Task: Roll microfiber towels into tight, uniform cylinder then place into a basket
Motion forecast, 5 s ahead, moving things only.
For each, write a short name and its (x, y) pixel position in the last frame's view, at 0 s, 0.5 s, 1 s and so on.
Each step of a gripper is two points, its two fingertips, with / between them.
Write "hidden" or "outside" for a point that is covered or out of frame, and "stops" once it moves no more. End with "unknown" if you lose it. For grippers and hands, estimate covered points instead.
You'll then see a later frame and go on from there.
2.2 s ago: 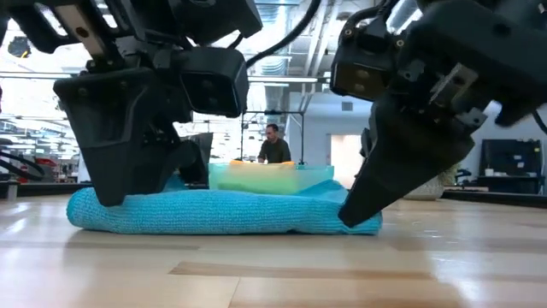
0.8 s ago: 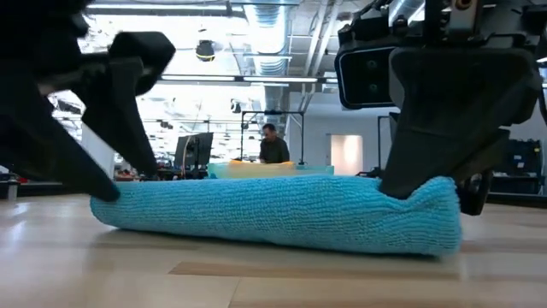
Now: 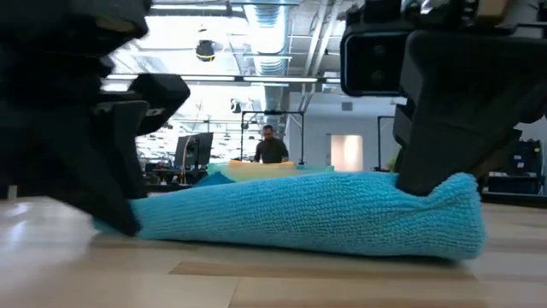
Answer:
blue microfiber towel: (295, 216) (273, 211) (251, 206) (235, 205) (222, 204) (211, 202) (208, 207) (216, 212) (238, 213) (260, 214) (306, 220)
robot's left gripper: (154, 231)/(148, 235) (98, 223)/(97, 222) (129, 194)/(129, 192) (125, 198)/(125, 196) (120, 196)/(121, 194) (116, 190)/(116, 189) (110, 194)/(109, 187) (86, 219)/(66, 194) (97, 161)/(63, 143) (69, 160)/outside (154, 197)/(119, 209)
robot's right gripper: (413, 187)/(411, 193) outside/(502, 187) outside/(542, 196) (408, 187)/(367, 173) (388, 210)/(347, 197) (362, 224)/(338, 216) (350, 238)/(348, 238) (378, 224)/(377, 227) (393, 208)/(392, 212) (389, 204)/(389, 209) (421, 205)/(420, 210)

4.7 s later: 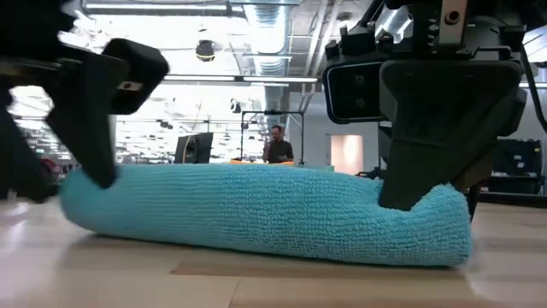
blue microfiber towel: (269, 215) (330, 224) (359, 226) (376, 227) (387, 228) (390, 229) (385, 224) (370, 216) (356, 207) (344, 208) (333, 215)
robot's left gripper: (121, 179)/(69, 191) (167, 195)/(136, 205) (209, 174)/(186, 184) (228, 190)/(209, 195) (230, 229)/(216, 234) (220, 237)/(209, 239) (217, 239)/(207, 240) (213, 241)/(208, 239) (168, 240)/(169, 225) (146, 229)/(151, 209) (149, 227)/(154, 207)
robot's right gripper: (393, 204)/(393, 208) (437, 218)/(436, 223) (447, 219)/(446, 224) (465, 218)/(464, 223) (463, 212)/(459, 223) (515, 187)/(467, 253) (521, 163)/(480, 209) (481, 73)/(442, 98) outside/(487, 122) (498, 34)/(441, 48) outside/(448, 105)

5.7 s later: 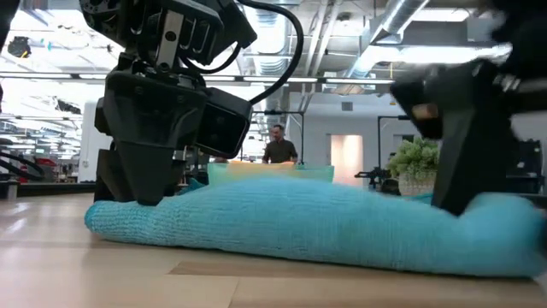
blue microfiber towel: (318, 226) (314, 223) (309, 220) (306, 218) (307, 218) (308, 219) (329, 223) (329, 224) (287, 221) (290, 226) (306, 221)
robot's left gripper: (143, 226)/(149, 207) (147, 227)/(149, 207) (165, 215)/(156, 201) (169, 125)/(152, 121) (116, 173)/(71, 182) (190, 160)/(148, 185) (208, 207)/(177, 240) (183, 252)/(181, 254) (43, 185)/(41, 183) (105, 192)/(105, 190) (70, 256)/(71, 254)
robot's right gripper: (539, 239)/(430, 213) (491, 280)/(430, 260) (460, 275)/(451, 272) (460, 275)/(451, 272) (458, 274)/(451, 272) (460, 274)/(454, 273) (468, 277)/(461, 276) (515, 280)/(503, 279) (541, 196)/(528, 205) outside outside

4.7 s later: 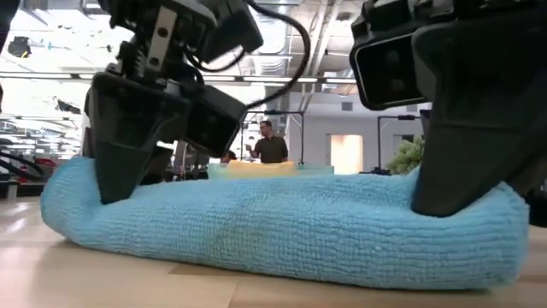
blue microfiber towel: (291, 228) (316, 217) (286, 187) (286, 187) (282, 203) (275, 233) (272, 241) (283, 237) (303, 233) (305, 235) (312, 237)
robot's left gripper: (96, 217)/(96, 215) (72, 251)/(73, 249) (73, 249)/(74, 247) (74, 249)/(75, 247) (73, 249)/(74, 247) (76, 249)/(76, 248) (85, 258)/(88, 241) (124, 220)/(111, 193) (170, 107)/(147, 88) (209, 172)/(186, 170) (206, 229)/(185, 235)
robot's right gripper: outside outside outside outside (405, 105)/(357, 127) (424, 247)/(390, 252) (432, 258)/(400, 262) (435, 262)/(404, 266) (444, 267)/(411, 271) (442, 266)/(410, 270) (452, 268)/(417, 273)

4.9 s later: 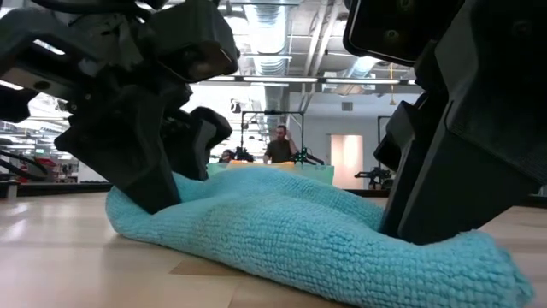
blue microfiber towel: (312, 237) (314, 238) (311, 232) (306, 220) (306, 215) (311, 216) (309, 213) (308, 197) (263, 154) (260, 140) (268, 139)
robot's left gripper: (208, 227)/(188, 233) (179, 240)/(166, 240) (170, 242)/(169, 242) (179, 241)/(178, 241) (181, 241)/(180, 240) (189, 239)/(188, 238) (205, 233)/(205, 233) (210, 190)/(209, 190) (214, 149)/(214, 149) (229, 140)/(230, 140) (241, 135)/(242, 135)
robot's right gripper: (449, 268)/(415, 272) (456, 269)/(420, 274) (443, 251)/(396, 266) (388, 92)/(368, 127) (395, 129)/(388, 164) (412, 196)/(399, 239) (418, 257)/(415, 265) (394, 206)/(393, 208) (317, 157)/(317, 158) (291, 139)/(291, 139) (289, 137)/(289, 137)

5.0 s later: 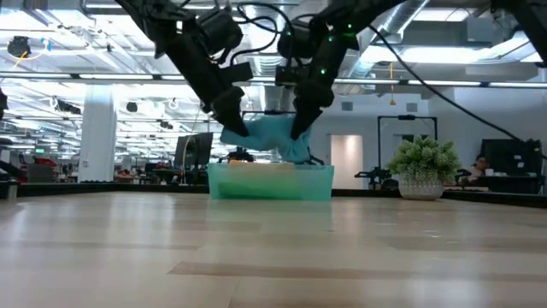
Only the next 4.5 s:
blue microfiber towel: (268, 139) (267, 154) (267, 163) (267, 168) (267, 172) stops
robot's left gripper: (241, 135)/(242, 135) (238, 151)/(239, 152) (230, 160)/(231, 160) (232, 158)/(233, 158) (231, 176)/(231, 176) (229, 177)/(230, 178) (231, 172)/(234, 173) (226, 163)/(229, 164) (221, 161)/(224, 162) (217, 152)/(219, 153)
robot's right gripper: (289, 137)/(289, 137) (292, 152)/(292, 152) (296, 164)/(296, 164) (298, 168)/(298, 168) (300, 169)/(299, 169) (303, 170)/(300, 170) (308, 158)/(305, 159) (283, 141)/(281, 145) (273, 148)/(273, 149) (270, 171)/(270, 171)

